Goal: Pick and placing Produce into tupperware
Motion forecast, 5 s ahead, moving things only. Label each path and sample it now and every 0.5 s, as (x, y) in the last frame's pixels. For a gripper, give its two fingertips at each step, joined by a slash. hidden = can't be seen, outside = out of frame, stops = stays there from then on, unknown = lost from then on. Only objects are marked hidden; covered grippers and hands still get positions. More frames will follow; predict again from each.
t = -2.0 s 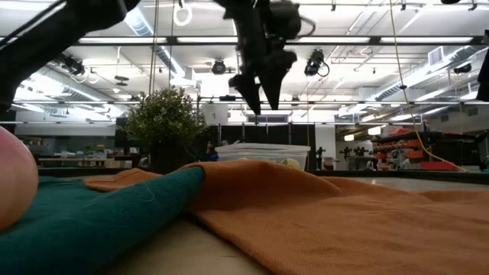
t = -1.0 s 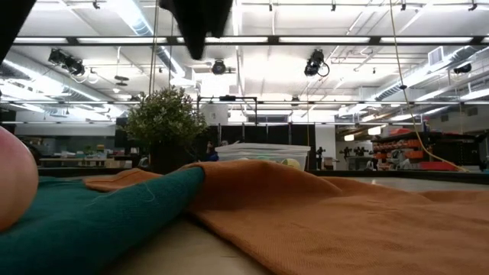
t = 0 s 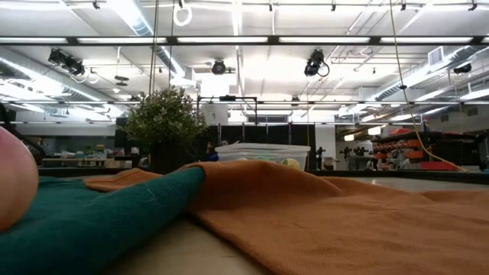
peach: (9, 178) (9, 178) (9, 178) (9, 178) (9, 178) (9, 178) (10, 179) (10, 180) (28, 176) (116, 152) (204, 129)
robot's left gripper: outside (22, 18)/outside outside/(71, 5) outside/(2, 110) outside/(9, 171) outside/(5, 196) outside outside outside (7, 192)/(92, 183) (163, 168)/(234, 149)

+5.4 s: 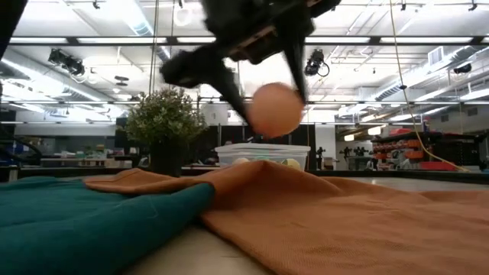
peach: (274, 110) (323, 59) (294, 55) (266, 77) (248, 88) (235, 102) (251, 131) (248, 149) (249, 153) (250, 156) (250, 160)
robot's left gripper: (255, 125)/(303, 101) (311, 73)/(341, 47) (285, 65)/(307, 48) (258, 85)/(277, 75) (243, 94)/(257, 86) (232, 109)/(241, 102) (246, 135)/(256, 133) (244, 151)/(252, 152) (247, 152)/(256, 154) (247, 157)/(255, 160) (248, 163)/(257, 166)
robot's right gripper: outside outside outside outside (478, 64)/(487, 87) (426, 69)/(445, 92) stops

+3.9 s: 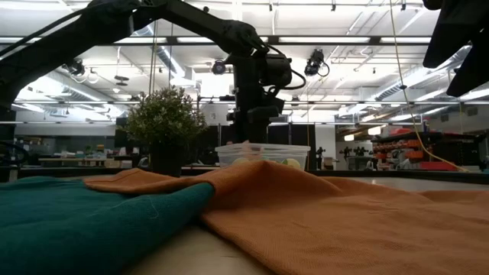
peach: (249, 152) (250, 156) (250, 159) (251, 162) stops
robot's left gripper: (248, 152)/(256, 154) (248, 155)/(256, 158) (249, 160)/(258, 162) (249, 166)/(257, 169) (247, 156)/(258, 158) (251, 105)/(269, 99) (270, 88)/(293, 78) (281, 100)/(314, 91) (278, 145)/(312, 143) (265, 165)/(306, 164) (260, 179)/(302, 180)
robot's right gripper: (426, 71)/(445, 94) (426, 71)/(446, 94) (424, 71)/(445, 94) (423, 69)/(445, 93) (423, 68)/(444, 92) (437, 65)/(456, 90) outside outside outside outside outside

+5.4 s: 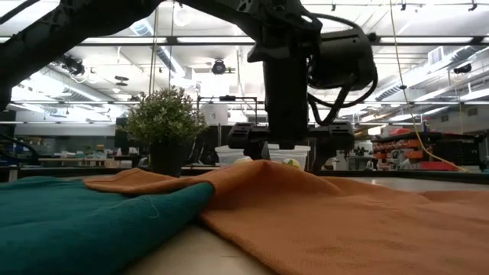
red strawberry: (290, 173) (291, 173) (292, 173) (293, 173) (299, 160) (305, 147) (287, 126) (269, 106) (255, 99) (249, 110) (247, 131)
robot's left gripper: (271, 178)/(311, 179) (269, 180)/(308, 181) (269, 189)/(308, 190) (278, 191)/(298, 192) (283, 183)/(301, 183) (297, 157)/(315, 155) (292, 82)/(307, 78) (265, 88)/(278, 87) (253, 105)/(263, 105) (249, 115)/(257, 114) (249, 141)/(256, 141)

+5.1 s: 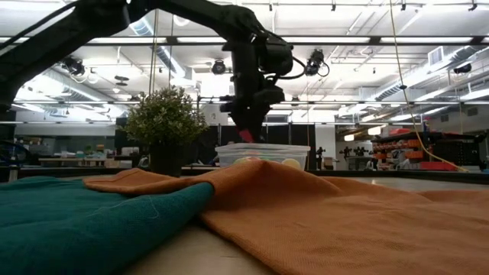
peach: (251, 166) (247, 166) (244, 166) (241, 167) stops
red strawberry: (247, 135) (249, 142) (251, 148) (253, 154) (254, 155) (257, 161) (259, 165) stops
robot's left gripper: (249, 143)/(256, 143) (253, 153)/(260, 153) (256, 157)/(264, 156) (256, 162)/(264, 161) (256, 161)/(265, 161) (255, 161)/(267, 161) (253, 153)/(265, 153) (278, 113)/(279, 113) outside outside outside

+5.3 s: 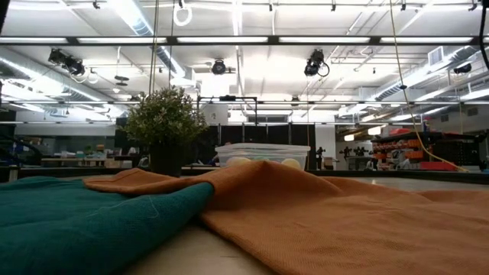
robot's left gripper: outside outside outside (182, 8)/(182, 7) outside outside outside outside outside outside outside
robot's right gripper: outside outside (414, 19)/(414, 19) (406, 22)/(406, 22) (408, 27)/(408, 27) (404, 31)/(404, 31) (398, 35)/(398, 35) (396, 37)/(396, 37) stops

